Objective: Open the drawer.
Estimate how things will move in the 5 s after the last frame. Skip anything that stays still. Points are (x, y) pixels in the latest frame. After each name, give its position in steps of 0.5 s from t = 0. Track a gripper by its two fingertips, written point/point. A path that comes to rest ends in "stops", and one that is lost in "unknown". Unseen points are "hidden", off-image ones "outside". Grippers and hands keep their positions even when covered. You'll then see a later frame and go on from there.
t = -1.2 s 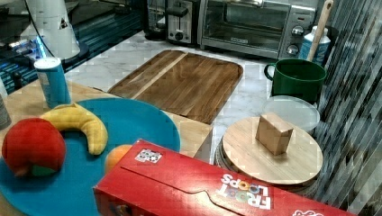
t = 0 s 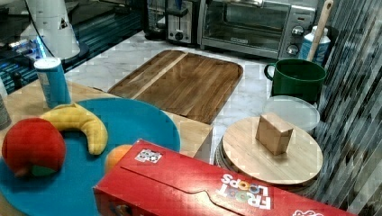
wooden drawer with black handle: (115, 146) (115, 146) (115, 146) (115, 146) (115, 146) (115, 146) (115, 146) (115, 146) (115, 145) (118, 143) (130, 129)
black robot gripper: (178, 9)/(195, 0) (160, 31)/(182, 22) (141, 54)/(169, 44) (140, 74)/(168, 62) (151, 92)/(176, 78) (141, 102)/(168, 91) (133, 109)/(163, 100) (129, 111)/(160, 102) (127, 111)/(160, 103) (129, 109)/(163, 102) (144, 99)/(173, 92)

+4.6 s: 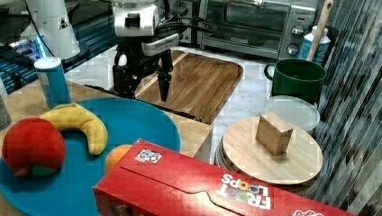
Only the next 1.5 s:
wooden drawer with black handle: (118, 142) (133, 126) (148, 110) (160, 98)
black robot gripper: (130, 109)/(164, 102) (147, 96)/(175, 90) (165, 84)/(187, 78) (179, 74)/(197, 69)

